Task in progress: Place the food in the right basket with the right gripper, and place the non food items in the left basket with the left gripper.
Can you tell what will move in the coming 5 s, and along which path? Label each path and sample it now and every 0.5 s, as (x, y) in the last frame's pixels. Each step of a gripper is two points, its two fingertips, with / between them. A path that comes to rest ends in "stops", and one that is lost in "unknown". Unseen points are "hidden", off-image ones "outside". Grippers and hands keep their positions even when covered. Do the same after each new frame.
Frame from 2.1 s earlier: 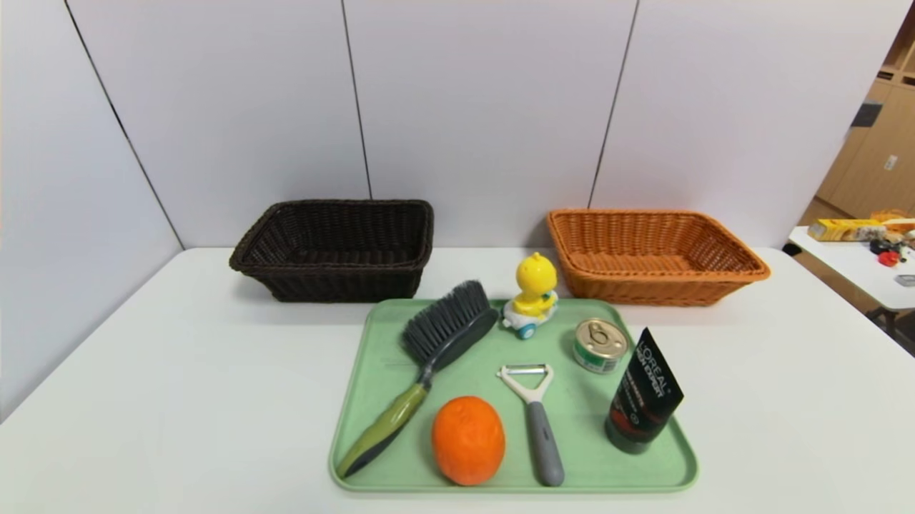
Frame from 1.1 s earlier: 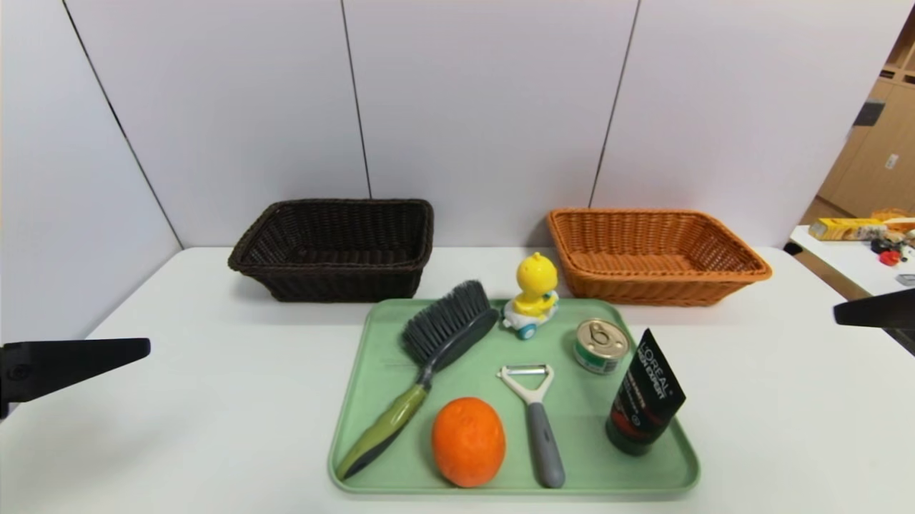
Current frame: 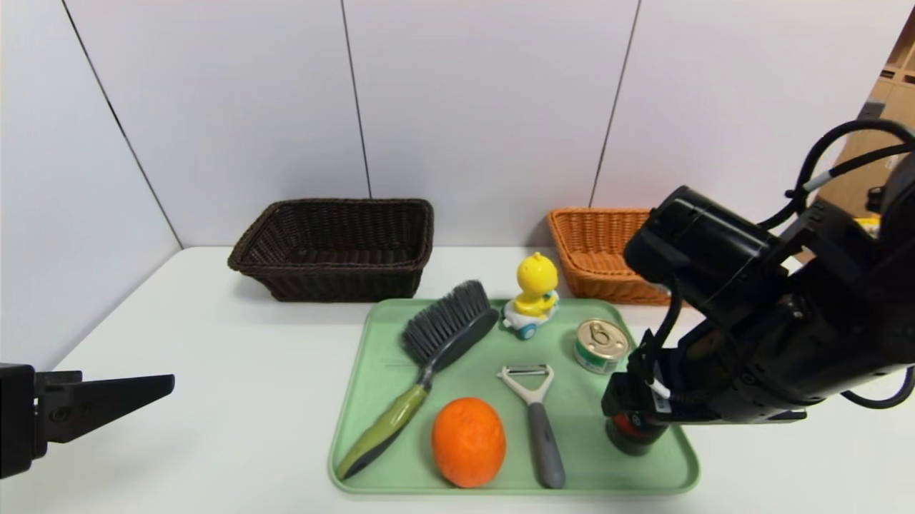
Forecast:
black L'Oreal tube: (643, 395) (646, 397) (644, 391) (641, 382) (640, 381) (640, 381) (640, 381) (640, 381) (640, 381) (640, 379) (653, 374)
robot's left gripper: (61, 384)/(154, 385) (58, 403)/(150, 406) (58, 418)/(147, 424) (58, 423)/(145, 431) (58, 430)/(144, 439) (59, 435)/(145, 445) (54, 435)/(140, 447) (48, 438)/(132, 450) (45, 445)/(129, 459) (48, 451)/(132, 466) (49, 460)/(133, 476)
robot's right gripper: (618, 412)/(720, 409) (588, 406)/(683, 406) (590, 405)/(685, 405) (592, 402)/(687, 403) (632, 434)/(735, 426) (622, 434)/(708, 418) (615, 400)/(695, 383) (611, 397)/(691, 383) (597, 395)/(674, 381) (615, 385)/(655, 380) (637, 389)/(648, 387)

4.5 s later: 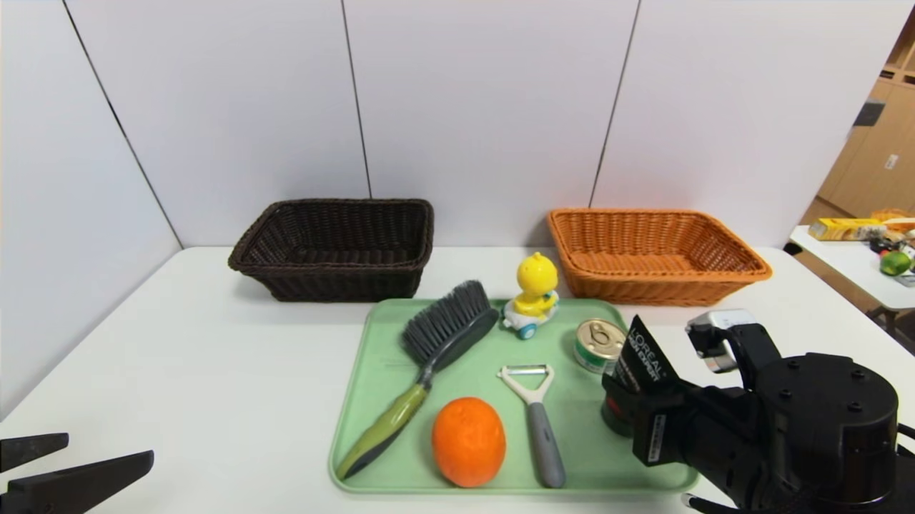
black L'Oreal tube: (639, 380) (652, 374) (650, 257) (600, 120) (478, 140) (406, 161) (387, 192) (364, 238) (350, 266) stops
robot's left gripper: (48, 451)/(132, 465) (49, 460)/(133, 475) (53, 461)/(135, 478) (54, 453)/(136, 468) (55, 460)/(138, 475) (54, 469)/(138, 485) (51, 472)/(134, 489) (50, 473)/(133, 489) (46, 454)/(128, 466) (48, 422)/(131, 423) (54, 415)/(137, 416)
robot's right gripper: (614, 384)/(656, 379) (636, 389)/(646, 387) (654, 291)/(665, 289) (566, 104)/(577, 105) (433, 137)/(442, 137) (398, 160)/(407, 160) (389, 188)/(400, 188) (372, 193)/(414, 192) (375, 108)/(441, 116) (489, 146)/(575, 157) (574, 288)/(668, 289)

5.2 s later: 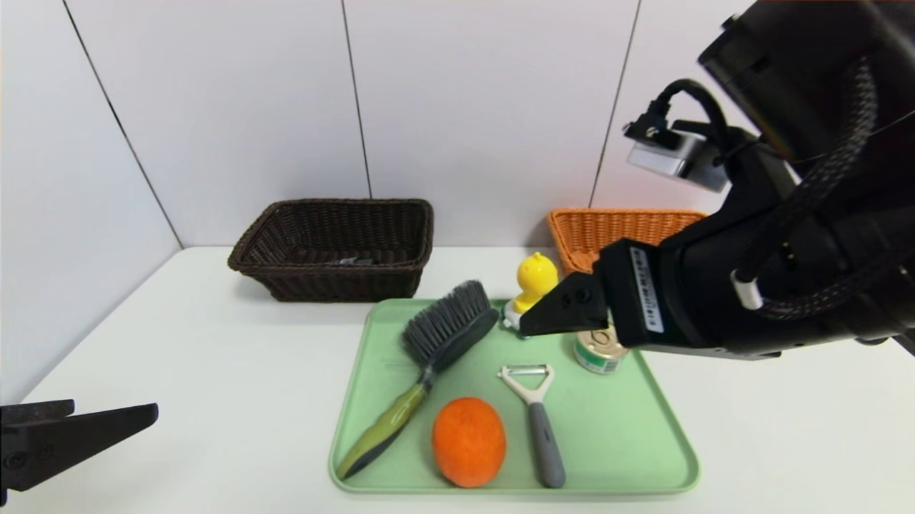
orange fruit: (469, 441) (469, 441) (469, 441) (469, 441) (469, 441) (470, 442) (473, 429) (485, 329) (543, 289) (603, 254) (620, 247)
robot's left gripper: (54, 415)/(138, 416) (42, 430)/(123, 433) (35, 454)/(115, 460) (30, 464)/(107, 474) (26, 465)/(102, 475) (26, 465)/(102, 476) (25, 466)/(102, 476) (27, 468)/(104, 479) (35, 470)/(113, 480) stops
robot's right gripper: (541, 323)/(641, 331) (461, 382)/(562, 384) (427, 406)/(521, 402) (422, 424)/(516, 416) (425, 437)/(517, 428) (427, 442)/(516, 433) (445, 443)/(504, 437) (441, 353)/(506, 347) (590, 165)/(643, 169) (620, 209)/(660, 215) (609, 235)/(652, 241)

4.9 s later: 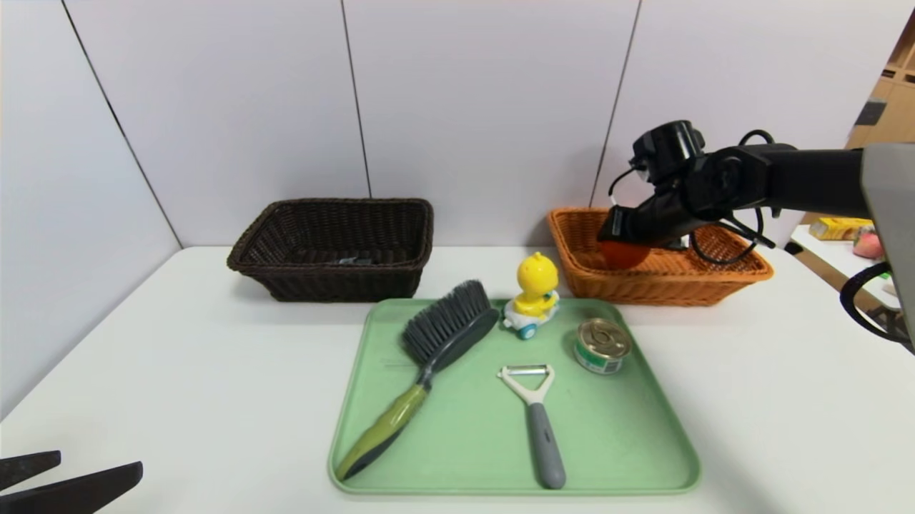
robot's left gripper: (40, 469)/(119, 478) (40, 468)/(120, 476) (41, 468)/(121, 476) (42, 470)/(121, 479) (39, 474)/(117, 485) (40, 472)/(118, 482) (38, 475)/(116, 483) (34, 489)/(110, 500) (31, 492)/(104, 506) stops
robot's right gripper: (611, 237)/(653, 243) (607, 211)/(659, 216) (629, 156)/(696, 169) (632, 273)/(708, 279) (631, 336)/(712, 336) (624, 335)/(707, 356) (594, 356)/(674, 372) (576, 361)/(654, 371) (567, 356)/(643, 362) (564, 354)/(638, 359) (562, 350)/(633, 355)

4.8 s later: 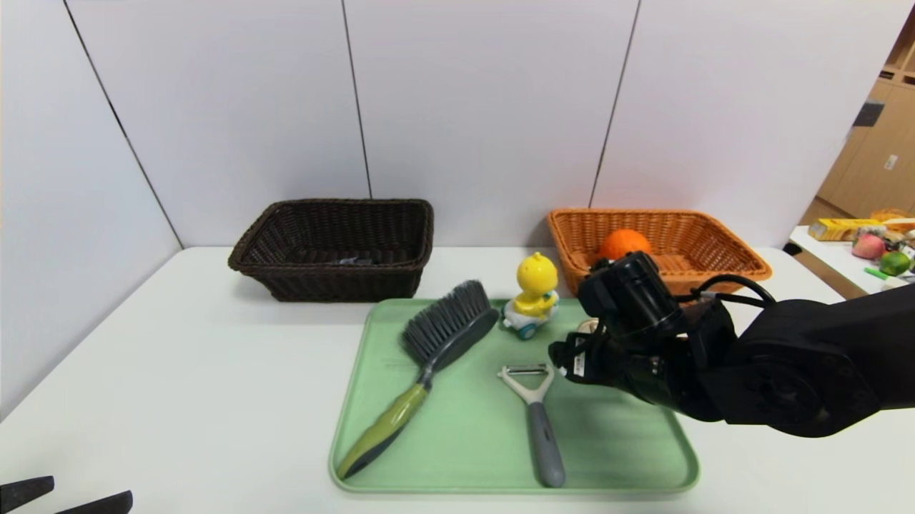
small green tin can: (600, 347) (600, 347) (600, 347) (600, 347) (600, 346) (613, 310) (656, 216) (705, 165) hidden hidden (663, 254)
robot's left gripper: (33, 495)/(107, 509) (37, 500)/outside (39, 505)/outside (40, 508)/outside (40, 512)/outside (40, 513)/outside (43, 509)/outside (47, 508)/outside (59, 494)/(137, 503) (67, 493)/(147, 501) (68, 493)/(148, 500)
robot's right gripper: (560, 352)/(632, 356) (564, 347)/(635, 351) (565, 352)/(634, 355) (565, 353)/(634, 356) (583, 353)/(623, 355) (591, 347)/(631, 349) (634, 225)/(681, 227) (702, 164)/(746, 168) (683, 209)/(720, 212) (668, 229)/(702, 232) (659, 234)/(706, 238)

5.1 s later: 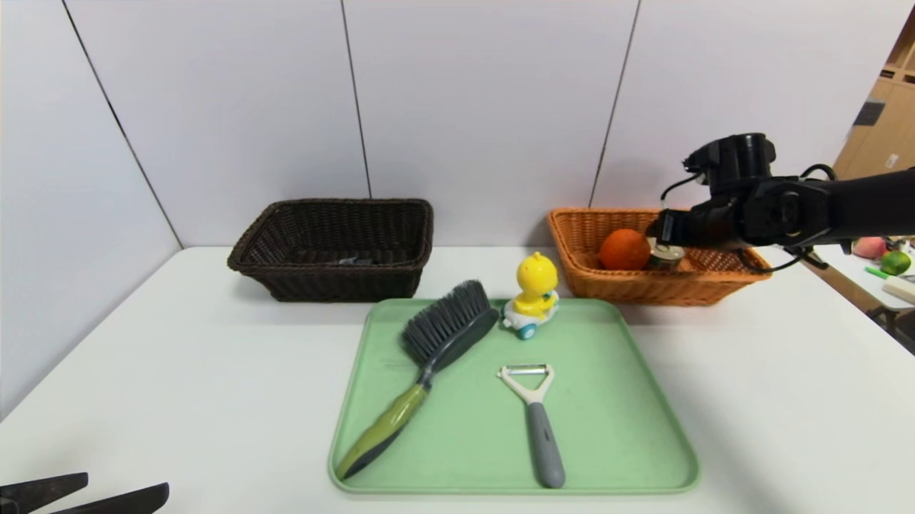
grey and white peeler: (536, 421) (536, 421) (536, 421) (536, 421) (536, 421) (536, 421) (536, 421) (537, 422) (555, 423) (589, 409) (595, 353)
robot's left gripper: (68, 491)/(147, 498) (73, 390)/(153, 383) (211, 257)/(296, 241) (415, 302)/(505, 297) (482, 374)/(565, 377) (500, 405)/(587, 423) (499, 418)/(583, 437) (514, 427)/(559, 439) (545, 441)/(558, 444) (597, 420)/(612, 423) (595, 318)/(610, 316)
robot's right gripper: (658, 232)/(709, 236) (696, 205)/(767, 202) (754, 267)/(841, 260) (780, 314)/(877, 312) (789, 358)/(887, 356) (793, 365)/(892, 365) (798, 371)/(898, 373) (793, 365)/(892, 367) (798, 370)/(897, 370) (804, 376)/(903, 377) (803, 379)/(903, 379)

